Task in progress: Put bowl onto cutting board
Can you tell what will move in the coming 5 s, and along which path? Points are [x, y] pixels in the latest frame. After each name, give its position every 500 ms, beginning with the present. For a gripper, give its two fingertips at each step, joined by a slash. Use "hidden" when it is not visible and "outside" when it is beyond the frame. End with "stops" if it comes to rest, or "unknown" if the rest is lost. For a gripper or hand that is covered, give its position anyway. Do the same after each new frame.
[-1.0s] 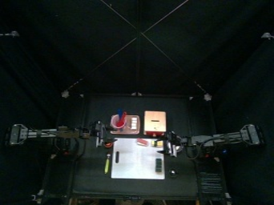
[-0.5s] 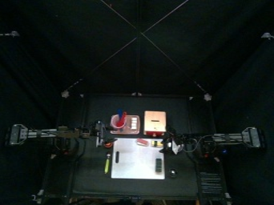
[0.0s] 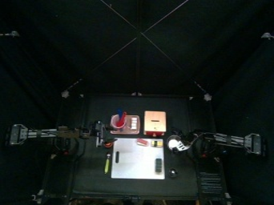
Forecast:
small metal bowl: [175, 144] [175, 144] [175, 144] [174, 144] [173, 146] [159, 154] [143, 153] [136, 154] [129, 151] [126, 148] [127, 148]
robot's right gripper: [171, 154]/[177, 151] [177, 146]/[185, 144] [177, 142]/[185, 141] [179, 142]/[181, 141] [178, 142]/[179, 142] [163, 150]/[164, 149] [148, 149]/[149, 148] [140, 148]/[141, 147] [131, 144]/[132, 143] [128, 142]/[130, 139] [127, 144]/[132, 136]

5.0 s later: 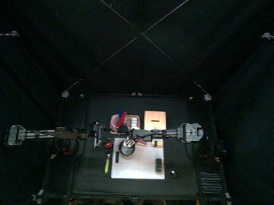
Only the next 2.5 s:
robot's right gripper: [127, 144]/[132, 136] [132, 141]/[137, 134] [140, 147]/[143, 138] [146, 150]/[147, 141] [147, 150]/[149, 142] [149, 153]/[148, 143]

